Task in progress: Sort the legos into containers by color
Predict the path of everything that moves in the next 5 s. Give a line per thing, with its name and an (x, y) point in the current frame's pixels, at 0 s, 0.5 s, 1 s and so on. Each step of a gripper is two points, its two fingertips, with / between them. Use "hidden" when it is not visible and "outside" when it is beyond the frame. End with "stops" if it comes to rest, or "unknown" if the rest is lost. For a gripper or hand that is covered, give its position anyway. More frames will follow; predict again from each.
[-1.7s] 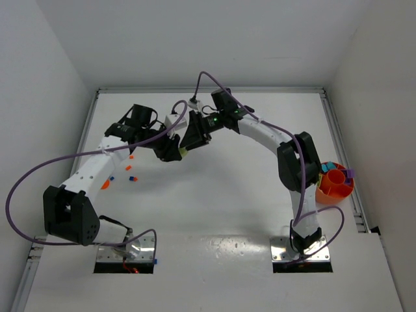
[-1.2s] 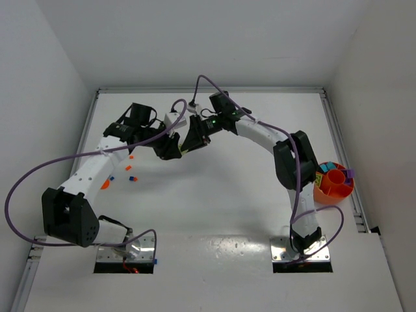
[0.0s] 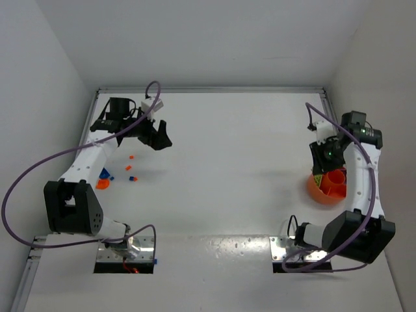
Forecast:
large blue lego piece: (104, 174) (104, 174) (104, 174) (104, 174) (104, 174) (104, 174) (104, 174) (104, 174) (104, 174) (105, 174) (110, 168)
robot's left gripper: (158, 133)/(171, 143) (152, 135)/(166, 144) (149, 135)/(163, 143) (145, 135)/(159, 143) (125, 140)/(142, 146) (91, 164)/(107, 165) (92, 172)/(107, 170) (102, 166)/(114, 164) (98, 168)/(110, 166) (103, 172)/(110, 171) (111, 169)/(114, 168)
robot's right gripper: (314, 172)/(319, 171) (323, 184)/(328, 182) (324, 182)/(329, 180) (323, 183)/(330, 180) (312, 159)/(319, 156) (249, 149)/(254, 146) (229, 148)/(233, 145) (228, 149)/(232, 146) (227, 151)/(232, 149) (227, 152)/(232, 150) (225, 152)/(228, 150)

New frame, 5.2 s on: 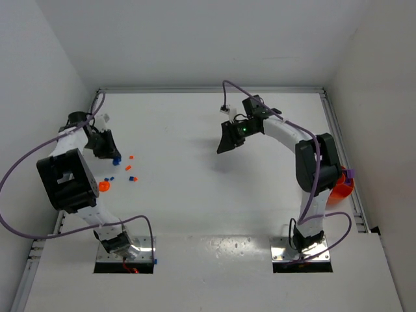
large blue lego piece: (116, 160) (134, 148) (143, 138) hidden (162, 140) hidden hidden hidden hidden hidden hidden
robot's left gripper: (118, 157)/(120, 156) (134, 143)/(136, 141) (144, 135)/(145, 132) (150, 134)/(151, 131) (145, 140)/(153, 122) (134, 133)/(148, 123) (143, 129)/(158, 126) (152, 129)/(163, 126) (157, 135)/(165, 130) (153, 136)/(162, 132) (152, 136)/(162, 132)
robot's right gripper: (217, 152)/(220, 150) (172, 130)/(177, 127) (147, 149)/(153, 146) (145, 142)/(150, 141) (160, 146)/(161, 146) (259, 156)/(260, 155) (323, 176)/(324, 175) (358, 181)/(359, 180) (360, 188)/(361, 187) (358, 197)/(357, 196) (350, 191)/(350, 190)

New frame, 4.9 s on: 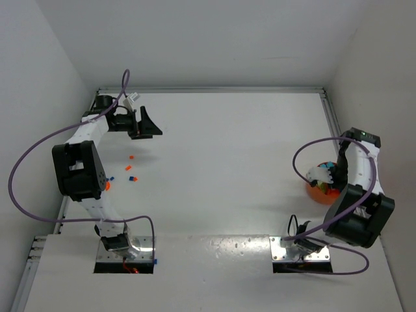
tiny blue lego brick: (112, 178) (112, 178) (112, 178) (112, 178) (112, 178) (112, 178) (112, 178) (112, 178) (124, 170) (156, 156) (159, 155)
robot's left gripper: (153, 136)/(162, 132) (151, 134)/(161, 131) (140, 133)/(153, 130) (110, 146)/(127, 146) (105, 172)/(114, 175) (108, 176)/(115, 178) (110, 175)/(115, 177) (111, 177)/(113, 178) (125, 171)/(126, 171) (158, 152)/(158, 152) (160, 148)/(160, 148)
robot's right gripper: (353, 193)/(352, 192) (347, 191)/(346, 187) (348, 163)/(348, 158) (282, 145)/(285, 141) (247, 154)/(251, 151) (241, 157)/(245, 154) (240, 159)/(243, 155) (240, 159)/(243, 156) (234, 163)/(238, 160) (200, 158)/(203, 152) (176, 159)/(179, 152)

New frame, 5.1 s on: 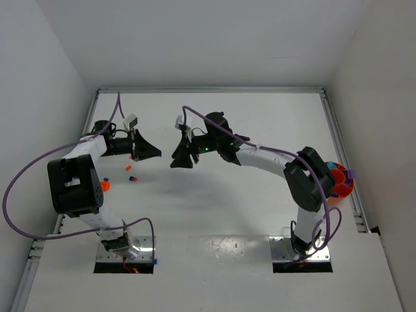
tiny blue lego brick: (160, 155) (164, 159) (166, 160) (167, 162) hidden (188, 183) (205, 190) hidden hidden hidden hidden
robot's left gripper: (161, 152)/(161, 152) (166, 154)/(166, 154) (167, 157)/(167, 157) (168, 158)/(168, 158) (170, 159)/(170, 159) (169, 163)/(170, 156) (153, 152)/(158, 146) (141, 148)/(150, 144) (127, 148)/(143, 141) stops
robot's right gripper: (170, 164)/(172, 157) (168, 169)/(168, 159) (168, 163)/(169, 153) (166, 166)/(167, 155) (165, 162)/(166, 157) (166, 159)/(166, 156) (187, 178)/(187, 175) (208, 192)/(209, 185) (205, 189)/(208, 183) stops

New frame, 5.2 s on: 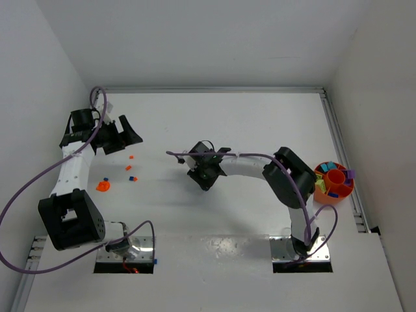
robot's left gripper: (125, 146)/(141, 139) (125, 146)/(141, 139) (125, 146)/(141, 139) (125, 146)/(142, 139) (125, 145)/(142, 138) (126, 138)/(143, 134) (136, 135)/(151, 135) (144, 132)/(157, 133) (157, 123)/(167, 126) (158, 123)/(169, 126) (154, 125)/(168, 129)
robot's right gripper: (203, 188)/(206, 185) (204, 188)/(206, 185) (203, 191)/(207, 185) (205, 190)/(208, 186) (207, 188)/(207, 188) (223, 186)/(223, 185) (271, 161)/(272, 160) (321, 150)/(322, 150) (345, 179)/(346, 178) (344, 199)/(345, 199) (342, 191)/(343, 191)

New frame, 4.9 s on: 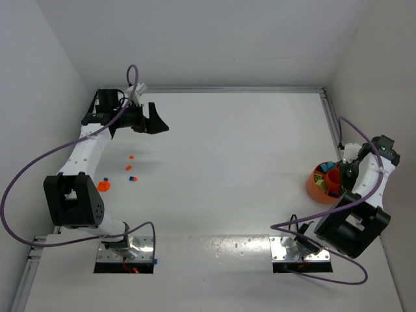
robot's left gripper: (155, 125)/(169, 128) (149, 124)/(165, 129) (119, 132)/(137, 135) (108, 175)/(120, 178) (95, 181)/(109, 182) (98, 174)/(106, 175) (102, 175)/(111, 176) (102, 179)/(111, 181) (103, 179)/(109, 180) (106, 178)/(109, 178) (136, 155)/(138, 155)
robot's right gripper: (341, 192)/(342, 192) (336, 191)/(344, 190) (322, 160)/(326, 158) (240, 152)/(243, 149) (229, 160)/(231, 158) (228, 161)/(230, 159) (227, 161)/(230, 160) (228, 163)/(230, 161) (228, 163)/(230, 161) (227, 163)/(229, 162) (225, 157)/(227, 154)

